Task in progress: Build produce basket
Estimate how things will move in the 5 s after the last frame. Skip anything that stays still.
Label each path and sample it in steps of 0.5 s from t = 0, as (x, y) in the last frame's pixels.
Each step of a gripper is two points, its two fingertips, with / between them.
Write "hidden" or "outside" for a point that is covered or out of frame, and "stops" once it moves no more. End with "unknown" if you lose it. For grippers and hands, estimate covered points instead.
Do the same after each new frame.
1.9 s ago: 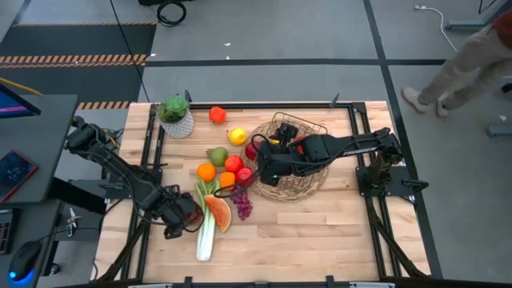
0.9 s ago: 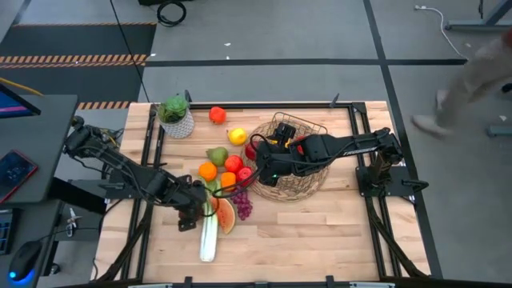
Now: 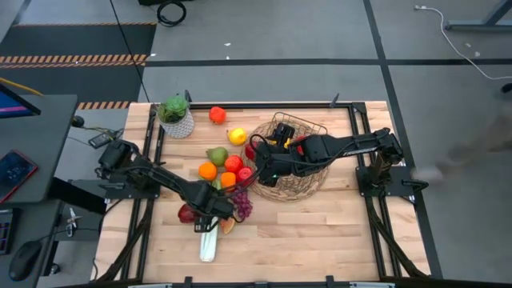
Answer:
dark red apple: (188, 213) (187, 212) (185, 211) (183, 210) (182, 210) (183, 208) (187, 205) (197, 201) (212, 196) (226, 194) (238, 191)
robot's left gripper: (206, 202)/(205, 217) (206, 203)/(206, 215) (200, 205)/(200, 213) (197, 207)/(197, 213) (194, 208)/(194, 209) (194, 207)/(194, 207) (202, 204)/(202, 204) (206, 200)/(206, 200) (218, 198)/(218, 198) (229, 195)/(229, 195) (240, 191)/(240, 191)
robot's right gripper: (258, 161)/(266, 139) (257, 162)/(265, 140) (257, 162)/(264, 140) (256, 163)/(263, 140) (255, 163)/(262, 140) (255, 163)/(262, 140) (255, 164)/(262, 141) (266, 163)/(273, 141) (274, 169)/(281, 148) (279, 183)/(286, 163) (262, 203)/(267, 179)

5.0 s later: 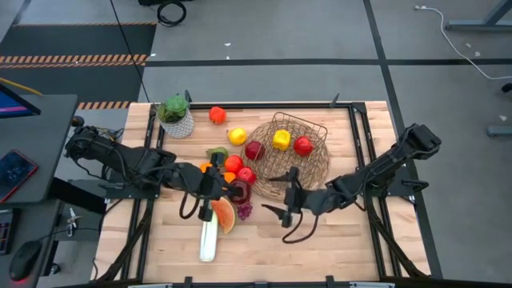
dark red apple: (238, 191) (242, 191) (249, 189) (251, 191) (251, 194) (252, 197) (251, 195) (252, 191) stops
robot's left gripper: (240, 191)/(240, 191) (243, 191)/(243, 191) (251, 189)/(251, 189) (257, 189)/(257, 189) (258, 186)/(258, 186) (258, 181)/(258, 181) (252, 166)/(252, 173) (247, 166)/(246, 185) stops
robot's right gripper: (262, 203)/(266, 179) (254, 201)/(258, 174) (252, 203)/(252, 176) (252, 206)/(251, 180) (253, 208)/(249, 181) (255, 211)/(249, 186) (254, 210)/(249, 185) (253, 204)/(251, 181) stops

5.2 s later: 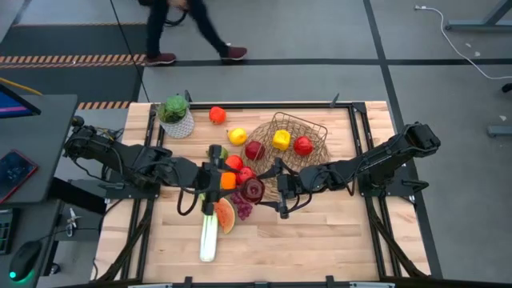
dark red apple: (252, 190) (255, 193) (259, 194) (263, 190) (264, 188) (262, 185) (258, 184) (257, 195) (252, 190) (246, 180) (244, 180)
robot's left gripper: (242, 175)/(239, 192) (227, 193)/(223, 209) (224, 200)/(220, 214) (224, 200)/(221, 215) (224, 200)/(221, 215) (224, 199)/(221, 214) (225, 194)/(223, 209) (230, 195)/(229, 210) (234, 192)/(232, 206) (232, 198)/(230, 212) (230, 198)/(229, 212)
robot's right gripper: (254, 202)/(253, 179) (256, 204)/(255, 181) (262, 206)/(263, 184) (266, 195)/(270, 179) (266, 195)/(270, 178) (262, 192)/(269, 174) (256, 192)/(264, 172) (258, 211)/(261, 190) (252, 205)/(255, 187) (246, 193)/(249, 177) (246, 186)/(244, 176)

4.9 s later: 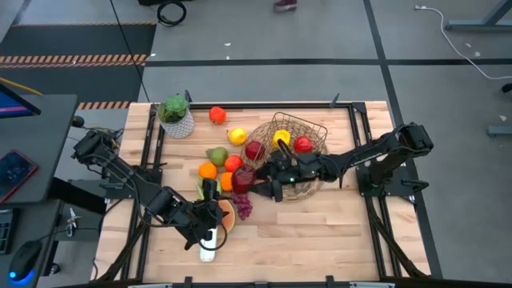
dark red apple: (243, 179) (248, 182) (249, 179) (246, 172) (246, 168) (244, 161) (244, 159) (244, 159) (244, 157) (245, 150) (250, 157)
robot's left gripper: (230, 198)/(229, 212) (229, 198)/(228, 212) (228, 197)/(227, 212) (228, 197)/(227, 211) (227, 197)/(226, 211) (227, 197)/(226, 211) (227, 197)/(226, 211) (227, 197)/(226, 211) (229, 197)/(228, 211) (227, 188)/(227, 202) (218, 187)/(219, 202)
robot's right gripper: (245, 188)/(245, 176) (249, 185)/(244, 179) (254, 174)/(248, 187) (247, 159)/(250, 186) (246, 153)/(249, 180) (246, 145)/(248, 170) (246, 144)/(247, 170) (249, 148)/(245, 168) (249, 172)/(242, 158) (246, 165)/(243, 142) (251, 169)/(251, 150)

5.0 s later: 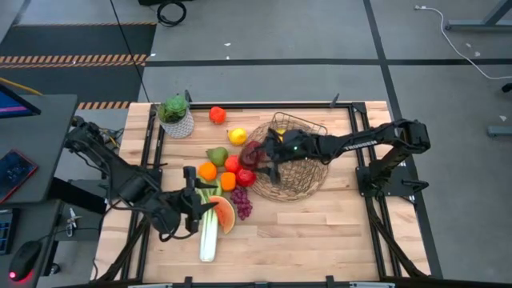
dark red apple: (250, 157) (251, 172) (253, 168) (261, 158) (285, 156) (288, 165) (290, 166) (289, 168) (282, 163) stops
robot's left gripper: (218, 187)/(219, 202) (219, 187)/(219, 202) (216, 195)/(216, 210) (215, 194)/(215, 209) (216, 191)/(216, 206) (215, 189)/(215, 205) (215, 189)/(215, 204) (215, 189)/(215, 204) (212, 187)/(212, 201) (198, 190)/(199, 204) (205, 199)/(206, 213)
robot's right gripper: (251, 169)/(251, 150) (254, 184)/(253, 166) (257, 179)/(259, 161) (259, 169)/(263, 150) (284, 162)/(294, 146) (290, 172)/(298, 157) (289, 175)/(297, 160) (287, 176)/(297, 160) (286, 171)/(296, 154) (264, 181)/(272, 158) (249, 212)/(256, 190)

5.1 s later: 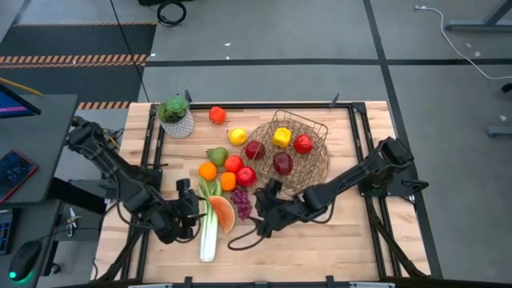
robot's left gripper: (206, 200)/(207, 214) (214, 191)/(215, 203) (221, 202)/(218, 213) (229, 203)/(222, 223) (227, 195)/(219, 214) (229, 202)/(219, 220) (228, 200)/(217, 217) (229, 200)/(219, 216) (228, 201)/(220, 215) (230, 197)/(223, 214) (220, 194)/(215, 212)
robot's right gripper: (247, 215)/(253, 194) (246, 223)/(252, 200) (249, 227)/(254, 204) (249, 227)/(254, 204) (250, 227)/(254, 204) (250, 227)/(255, 204) (250, 227)/(255, 204) (250, 227)/(255, 204) (250, 227)/(255, 204) (250, 227)/(255, 204) (241, 232)/(244, 210)

